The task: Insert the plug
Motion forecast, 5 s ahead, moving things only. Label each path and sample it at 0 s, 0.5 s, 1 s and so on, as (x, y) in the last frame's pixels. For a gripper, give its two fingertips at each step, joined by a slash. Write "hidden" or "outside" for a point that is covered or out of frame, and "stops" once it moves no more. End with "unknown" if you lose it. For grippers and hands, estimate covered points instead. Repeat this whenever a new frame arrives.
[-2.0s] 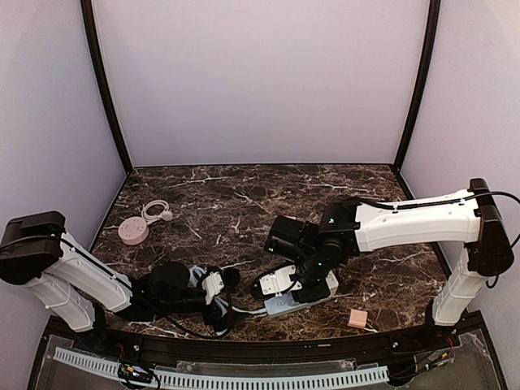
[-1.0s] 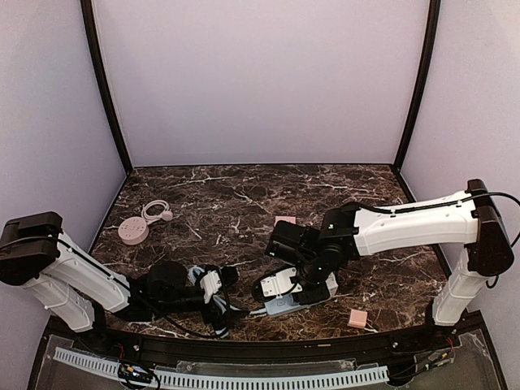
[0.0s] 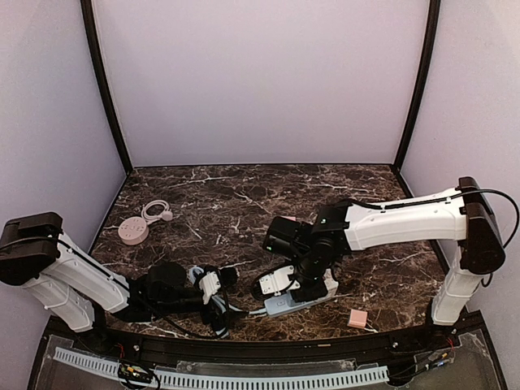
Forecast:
blue power strip: (299, 301) (299, 301) (299, 301) (299, 301) (299, 301) (292, 292) (252, 250) (235, 227) (231, 223) (224, 222) (223, 222)
white cube adapter: (323, 286) (323, 286) (323, 286) (323, 286) (323, 285) (315, 274) (269, 225) (242, 206) (235, 203) (218, 204) (216, 204)
small blue charger plug: (297, 297) (297, 297) (297, 297) (297, 297) (298, 296) (291, 287) (252, 244) (233, 225) (228, 222) (212, 220) (211, 220)
left gripper: (248, 314)/(236, 297) (248, 314)/(236, 297) (249, 314)/(237, 297) (276, 312)/(264, 292) (286, 314)/(278, 294) (280, 303)/(273, 290) (246, 264)/(237, 253) (236, 241)/(223, 234) (233, 234)/(220, 227) (206, 218)/(205, 205) (167, 217)/(166, 207)
right gripper: (300, 301)/(295, 289) (300, 301)/(295, 290) (297, 300)/(293, 288) (316, 280)/(302, 266) (330, 273)/(315, 255) (340, 261)/(324, 233) (346, 242)/(334, 210) (334, 246)/(324, 217) (328, 250)/(319, 222) (327, 253)/(317, 226) (325, 256)/(314, 228)

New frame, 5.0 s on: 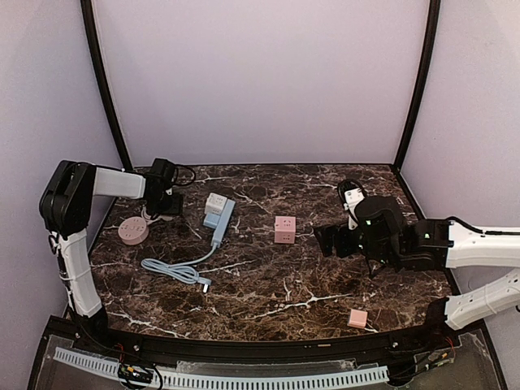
round pink power strip: (133, 231) (132, 230) (144, 230) (188, 240) (226, 265) (243, 269) (250, 270) stops
left gripper: (167, 217)/(166, 207) (159, 210)/(157, 204) (170, 205)/(166, 200) (203, 213)/(199, 208) (260, 252)/(258, 244) (296, 269)/(293, 259) (309, 283)/(310, 263) (266, 281)/(259, 254) (256, 287)/(243, 259) (255, 295)/(241, 265) (253, 296)/(239, 266)
right gripper: (325, 256)/(314, 228) (325, 256)/(314, 229) (324, 253)/(314, 224) (337, 239)/(327, 209) (362, 225)/(352, 195) (357, 236)/(346, 206) (342, 240)/(330, 213) (323, 251)/(304, 234) (317, 247)/(298, 237) (300, 236)/(287, 229) (288, 241)/(284, 222)

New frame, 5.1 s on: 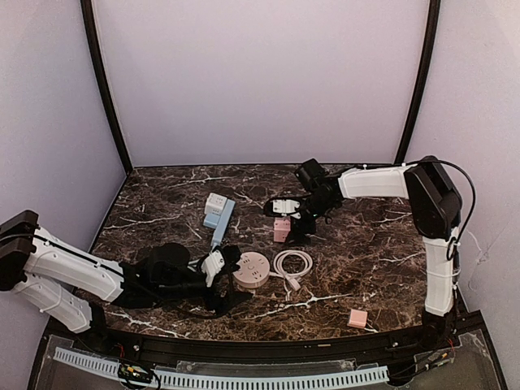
pink cube adapter: (284, 229) (282, 229) (280, 220) (278, 236) (284, 249) (282, 254) (284, 255) (275, 250) (245, 247) (224, 253) (225, 255)
left gripper: (253, 296)/(239, 266) (249, 293)/(236, 264) (244, 281)/(227, 250) (241, 275)/(224, 241) (254, 275)/(242, 237) (271, 277)/(263, 239) (284, 272)/(273, 242) (278, 265)/(269, 240) (249, 259)/(240, 236) (230, 263)/(220, 244) (230, 263)/(219, 245)
right gripper: (287, 242)/(284, 221) (284, 239)/(284, 220) (282, 230)/(284, 211) (282, 248)/(283, 224) (289, 263)/(289, 235) (288, 270)/(287, 240) (287, 271)/(287, 241) (283, 263)/(285, 227) (281, 242)/(294, 208) (277, 259)/(292, 234) (282, 281)/(294, 261)

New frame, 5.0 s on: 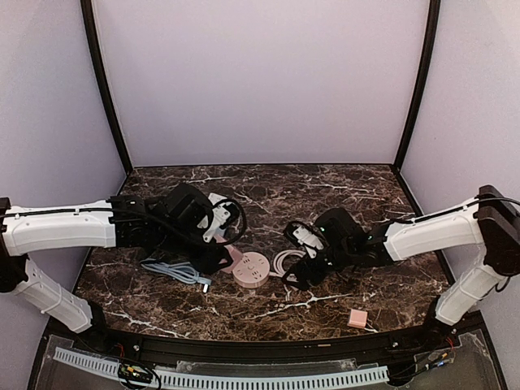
pink cube adapter: (225, 255) (216, 288) (218, 284) (221, 280) (228, 271) (236, 270) (242, 271) (244, 270) stops
left gripper: (230, 263)/(219, 245) (219, 294)/(213, 277) (222, 291)/(215, 274) (225, 287)/(218, 270) (229, 279)/(231, 262) (234, 278)/(242, 261) (240, 279)/(249, 262) (242, 277)/(252, 261) (243, 278)/(253, 261) (245, 279)/(256, 262) (247, 278)/(258, 261)
right gripper: (282, 281)/(294, 261) (275, 292)/(284, 277) (255, 307)/(262, 294) (245, 313)/(252, 302) (282, 281)/(300, 262) (299, 266)/(321, 245) stops

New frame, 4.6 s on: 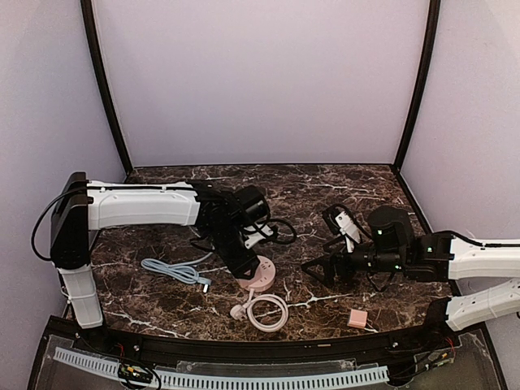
round pink power strip: (256, 273) (256, 273) (259, 271) (267, 266) (278, 265) (286, 266) stops
pink cube adapter: (247, 269) (248, 268) (250, 266) (256, 262) (266, 260) (274, 259) (275, 258) (275, 258) (275, 258) hidden hidden
left gripper: (246, 279)/(257, 262) (247, 278)/(258, 261) (249, 276)/(259, 259) (255, 272)/(264, 255) (263, 271)/(271, 253) (269, 273)/(275, 251) (269, 277)/(273, 249) (271, 280)/(273, 251) (274, 283)/(272, 252) (316, 308)/(315, 282) (348, 320)/(349, 299)
right gripper: (301, 266)/(323, 245) (300, 268)/(322, 248) (299, 271)/(321, 251) (300, 270)/(322, 250) (310, 258)/(333, 243) (325, 251)/(346, 242) (334, 262)/(351, 250) (337, 283)/(348, 267) (340, 303)/(346, 283) (348, 280)/(359, 265) (362, 258)/(375, 246)

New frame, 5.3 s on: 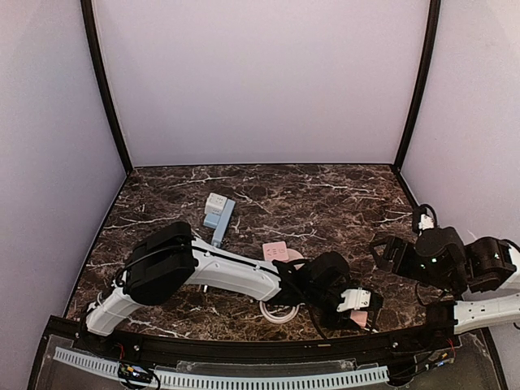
small pink charger plug: (357, 319) (358, 319) (335, 313) (312, 265) (299, 251) (295, 252) (294, 248) (301, 250) (304, 248) (299, 255) (297, 255)
left gripper: (362, 328)/(364, 310) (361, 327)/(364, 314) (336, 320)/(339, 306) (315, 274)/(310, 259) (301, 263)/(298, 242) (299, 264)/(292, 243) (297, 261)/(290, 238) (285, 281)/(273, 237) (264, 273)/(241, 244) (254, 273)/(231, 247) (252, 273)/(230, 247)
right gripper: (370, 249)/(383, 238) (366, 249)/(379, 238) (354, 244)/(367, 234) (325, 239)/(340, 227) (295, 256)/(307, 239) (286, 256)/(297, 242) (284, 251)/(296, 239) (293, 252)/(303, 241) (301, 256)/(303, 242) (296, 257)/(298, 244) (294, 256)/(297, 244)

